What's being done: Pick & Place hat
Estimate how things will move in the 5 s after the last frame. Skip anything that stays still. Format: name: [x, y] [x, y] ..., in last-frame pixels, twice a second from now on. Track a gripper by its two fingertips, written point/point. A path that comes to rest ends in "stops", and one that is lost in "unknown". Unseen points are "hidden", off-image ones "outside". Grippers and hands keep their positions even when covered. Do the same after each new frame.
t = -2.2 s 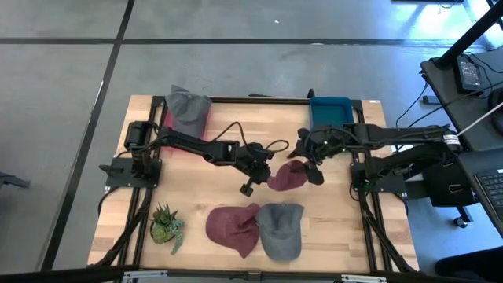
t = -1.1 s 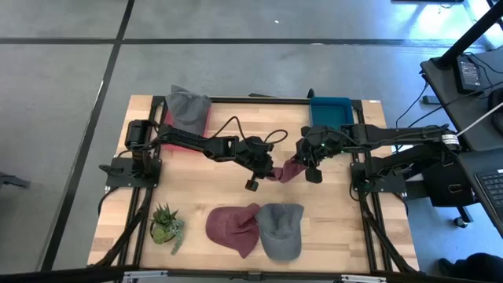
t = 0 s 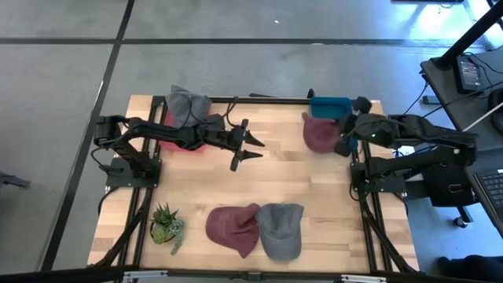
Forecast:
maroon cap: [322, 133] [328, 129] [331, 127] [331, 127] [331, 127] stops
robot's right gripper: [330, 122]/[331, 120] [341, 115]/[342, 113] [338, 112]/[339, 111] [340, 109]/[341, 107] [339, 107]/[339, 105] [336, 116]/[337, 115] [333, 110]/[334, 109] [334, 106]/[335, 105] [335, 101]/[337, 99] [335, 100]/[342, 95] [308, 115]/[314, 109]

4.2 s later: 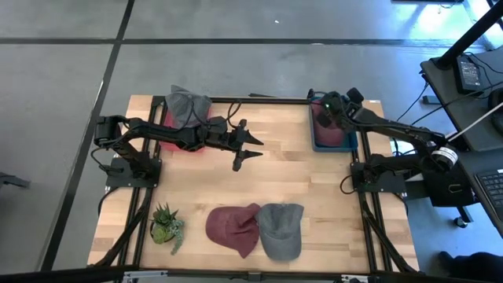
gray cap: [280, 230] [280, 230] [280, 230] [280, 230] [280, 230] [280, 230] [280, 230] [281, 231] [283, 227] [281, 218] [275, 203]
robot's left gripper: [263, 145]/[263, 154] [263, 145]/[263, 154] [264, 148]/[263, 157] [264, 165]/[262, 174] [262, 180]/[259, 189] [261, 181]/[258, 189] [261, 181]/[258, 189] [261, 181]/[257, 190] [261, 181]/[258, 189] [262, 174]/[260, 183] [267, 169]/[266, 177]
robot's right gripper: [334, 101]/[338, 99] [329, 100]/[337, 95] [297, 128]/[302, 121] [276, 172]/[279, 162] [279, 204]/[277, 194] [285, 206]/[286, 197] [293, 208]/[295, 200] [296, 211]/[298, 204] [296, 208]/[297, 203] [291, 195]/[292, 195] [278, 175]/[278, 175]

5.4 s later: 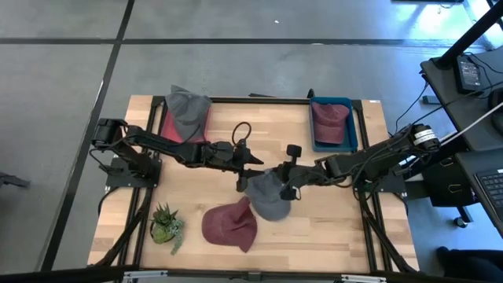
gray cap: [268, 194] [264, 187] [263, 185] [260, 178] [249, 155] [224, 143] [198, 131] [192, 127] [191, 125] stops
robot's left gripper: [264, 164]/[264, 173] [263, 164]/[264, 172] [264, 166]/[264, 169] [265, 165]/[265, 165] [252, 152]/[252, 152] [228, 131]/[228, 131] [202, 120]/[202, 120] [197, 111]/[197, 111] [190, 111]/[190, 111] [197, 119]/[197, 119] [201, 124]/[201, 124]
robot's right gripper: [273, 169]/[273, 169] [268, 164]/[268, 164] [268, 164]/[268, 164] [269, 170]/[270, 163] [291, 176]/[293, 163] [293, 174]/[295, 162] [293, 173]/[295, 161] [292, 170]/[295, 158] [292, 165]/[296, 153] stops

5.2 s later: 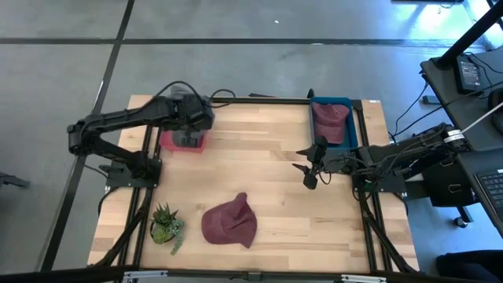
robot's left gripper: [199, 121]/[199, 121] [187, 109]/[188, 109] [187, 104]/[188, 107] [183, 97]/[186, 105] [184, 99]/[190, 107] [217, 147]/[218, 156] [243, 184]/[241, 194] [242, 197]/[242, 206] [236, 193]/[239, 202] stops
robot's right gripper: [293, 164]/[296, 153] [293, 164]/[296, 153] [293, 164]/[297, 153] [294, 164]/[297, 153] [294, 166]/[297, 154] [292, 171]/[295, 160] [287, 175]/[289, 163] stops

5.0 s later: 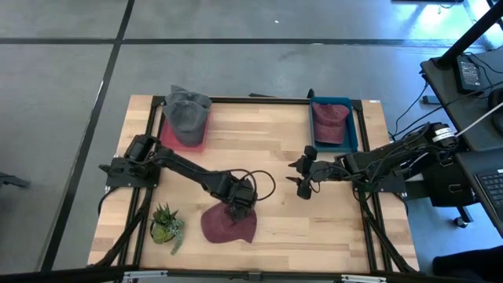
maroon cap: [229, 221] [230, 219] [246, 190] [254, 185] [261, 181] [266, 177] [268, 175] [281, 169] [294, 162] [303, 145] [314, 125]
robot's left gripper: [235, 195]/[238, 203] [237, 197]/[237, 197] [253, 176]/[253, 176] [265, 173]/[265, 173] [268, 170]/[268, 170] [271, 167]/[271, 168] [271, 166]/[271, 167] [265, 163]/[266, 172] [258, 163]/[258, 172] [254, 157]/[256, 166] [254, 158]/[255, 167]
robot's right gripper: [286, 178]/[288, 166] [286, 179]/[289, 168] [285, 182]/[287, 171] [280, 178]/[282, 168] [282, 187]/[282, 177] [282, 181]/[282, 175] [282, 178]/[282, 177] [291, 170]/[291, 169] [302, 158]/[302, 157] [318, 132]/[318, 131] [323, 115]/[323, 114]

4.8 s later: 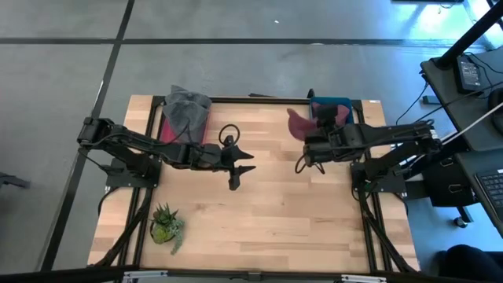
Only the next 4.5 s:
maroon cap: [308, 127] [322, 122] [327, 123] stops
robot's right gripper: [320, 118]/[320, 117] [335, 112]/[335, 111] [349, 120]/[349, 119] [346, 122]/[347, 121] [337, 129]/[340, 121] [336, 123]/[343, 114] [331, 115]/[340, 108] [330, 118]/[340, 112] [325, 123]/[335, 119] [322, 120]/[332, 115]

